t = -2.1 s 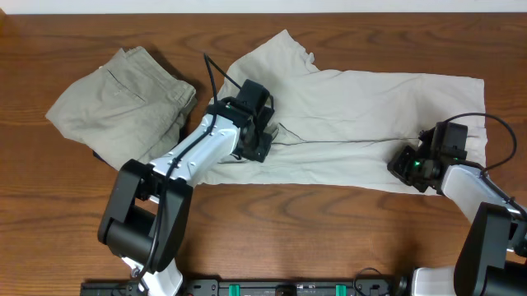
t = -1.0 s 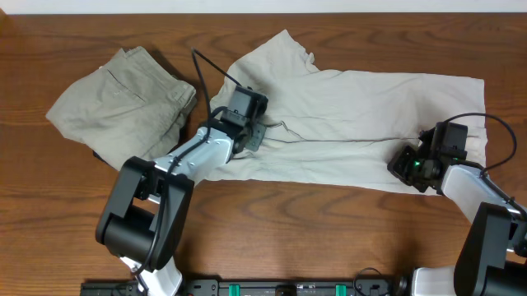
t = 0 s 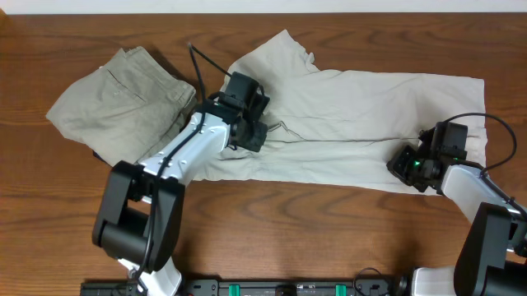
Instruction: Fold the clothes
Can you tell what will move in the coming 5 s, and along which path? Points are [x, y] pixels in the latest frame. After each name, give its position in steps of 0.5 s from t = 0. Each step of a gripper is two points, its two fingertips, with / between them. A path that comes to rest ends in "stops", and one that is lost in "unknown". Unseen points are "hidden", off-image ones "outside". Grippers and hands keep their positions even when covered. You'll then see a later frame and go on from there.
light grey t-shirt: [338, 121] [339, 120] [341, 118] [340, 121] [348, 126] [353, 131] [347, 135] [341, 138] [334, 141] stops
robot's left gripper: [254, 136]/[257, 138] [252, 138]/[252, 138] [252, 130]/[252, 130] [224, 140]/[249, 148] [212, 169]/[238, 175] [216, 196]/[216, 196] [197, 197]/[198, 197] [197, 196]/[198, 196] [183, 199]/[183, 199] stops
robot's right gripper: [389, 166]/[391, 168] [390, 166]/[392, 167] [390, 166]/[392, 168] [393, 164]/[397, 168] [400, 171]/[410, 179] [421, 162]/[434, 172] [445, 193]/[458, 209] [464, 208]/[465, 210] [481, 214]/[481, 214] [458, 197]/[458, 197] [480, 204]/[480, 204]

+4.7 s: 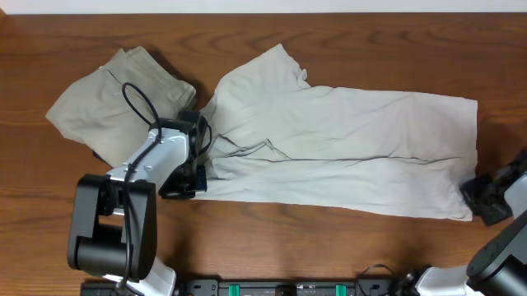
robot's left gripper: [183, 198]/[183, 198] [182, 199]/[183, 199] [182, 199]/[183, 199] [182, 199]/[183, 199] [166, 195]/[189, 194] [204, 152]/[218, 151] [238, 158]/[250, 165] [239, 160]/[248, 167] [241, 170]/[242, 170] [250, 141]/[250, 142] [250, 126]/[258, 136]
robot's right gripper: [473, 205]/[473, 205] [473, 187]/[481, 202] [462, 198]/[471, 212] [486, 212]/[486, 212] [493, 196]/[499, 213] [458, 150]/[468, 165] [430, 142]/[444, 155] [431, 143]/[444, 155] [431, 144]/[444, 156] [432, 146]/[445, 158] [430, 149]/[443, 161]

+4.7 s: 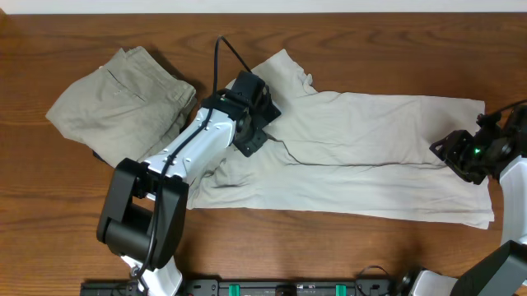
robot's left gripper: [252, 137]/[252, 137] [241, 121]/[264, 147] [241, 91]/[273, 114] [261, 47]/[293, 66] [267, 58]/[291, 72] [276, 70]/[278, 71] [272, 62]/[272, 63] [264, 115]/[265, 115] [251, 110]/[280, 126] [260, 102]/[278, 114] [266, 111]/[266, 112]
robot's right gripper: [432, 147]/[445, 159] [430, 150]/[442, 162] [431, 146]/[443, 156] [430, 117]/[445, 128] [421, 124]/[436, 134] [420, 132]/[432, 141] [425, 125]/[440, 135] [438, 120]/[453, 130] [443, 122]/[458, 133] stops

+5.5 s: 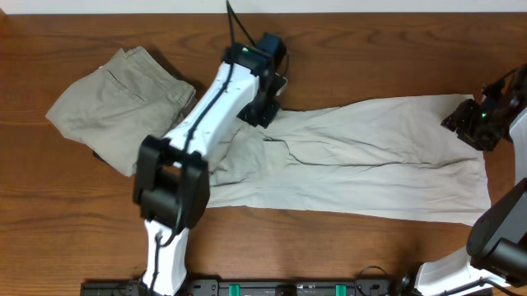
light grey t-shirt: [339, 155] [341, 161] [341, 163] [341, 164] [341, 164] [341, 164] [341, 164] [342, 166] [339, 172] stops
robot's left gripper: [255, 120]/[256, 121] [249, 138]/[250, 138] [246, 153]/[247, 153] [234, 152]/[255, 158] [235, 144]/[257, 151] [236, 142]/[258, 149] [236, 141]/[259, 148] [236, 141]/[258, 148] [236, 141]/[259, 149] [243, 161]/[267, 167] [228, 158]/[250, 166]
robot's right gripper: [443, 123]/[458, 134] [443, 123]/[458, 134] [443, 123]/[458, 134] [444, 119]/[460, 131] [458, 102]/[475, 113] [451, 92]/[466, 103] [446, 100]/[446, 100] [479, 96]/[479, 96] [488, 146]/[488, 146] stops

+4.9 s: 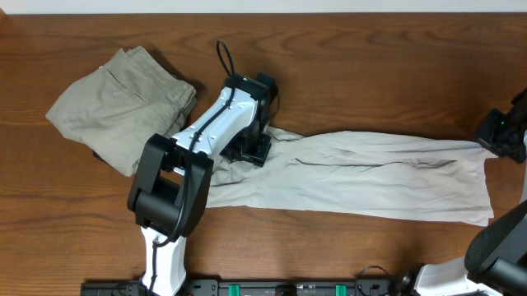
light grey t-shirt: [339, 173] [339, 173] [337, 176] [335, 178] [333, 179] [333, 178] stops
robot's left gripper: [234, 159]/[256, 167] [232, 163]/[254, 169] [235, 178]/[236, 179] [213, 166]/[214, 166] [206, 167]/[215, 169] [205, 154]/[231, 161] [217, 174]/[235, 178] [211, 189]/[225, 191] [218, 148]/[246, 153] [208, 153]/[236, 157] [228, 164]/[229, 164]
robot's right gripper: [488, 144]/[488, 144] [488, 143]/[488, 143] [488, 143]/[488, 143] [492, 161]/[492, 161] [492, 166]/[500, 171] [468, 158]/[484, 170] [446, 164]/[468, 184] [454, 164]/[474, 186] [454, 158]/[479, 178] [452, 164]/[475, 181] [452, 172]/[454, 175]

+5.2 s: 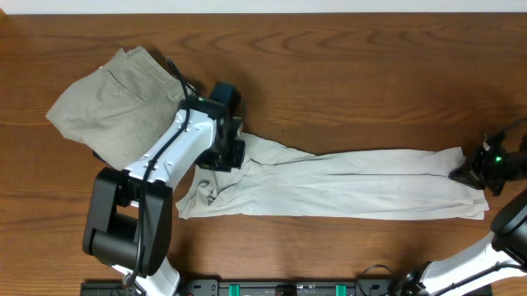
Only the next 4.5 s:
light grey t-shirt: [330, 182] [334, 173] [339, 165] [340, 163] [342, 160] [315, 143] [308, 142] [308, 142] [310, 142] [319, 139]
robot's left gripper: [229, 169]/[230, 169] [242, 147]/[244, 148] [251, 116]/[256, 117] [239, 143]/[243, 144] [246, 147]/[247, 148] [215, 125]/[216, 125] [203, 125]/[226, 125] [193, 89]/[221, 89] [191, 90]/[219, 90] [189, 92]/[218, 92]
robot's right gripper: [451, 177]/[451, 177] [456, 150]/[456, 150] [456, 138]/[461, 144] [466, 129]/[473, 139] [465, 133]/[471, 144] [472, 139]/[486, 156] [454, 151]/[471, 167] [434, 150]/[449, 159] [436, 154]/[438, 155] [487, 134]/[487, 134]

